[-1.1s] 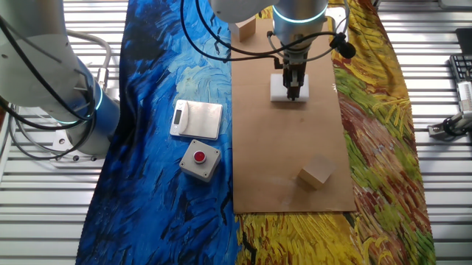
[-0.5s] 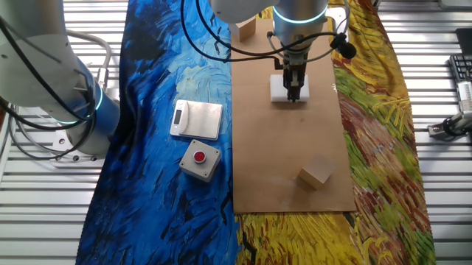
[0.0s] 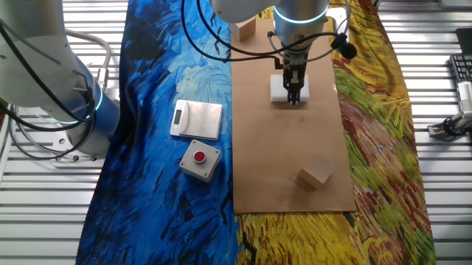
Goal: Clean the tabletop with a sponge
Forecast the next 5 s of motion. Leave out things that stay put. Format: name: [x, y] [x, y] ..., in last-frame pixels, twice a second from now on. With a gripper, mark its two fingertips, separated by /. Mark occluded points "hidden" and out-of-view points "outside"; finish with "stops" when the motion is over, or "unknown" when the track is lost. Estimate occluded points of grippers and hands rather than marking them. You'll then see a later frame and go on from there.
gripper: [291, 73]/[293, 103] [291, 73]/[293, 102] [291, 73]/[293, 102] [291, 73]/[293, 102] [293, 71]/[295, 102] [295, 72]/[296, 96] [294, 69]/[295, 94] stops

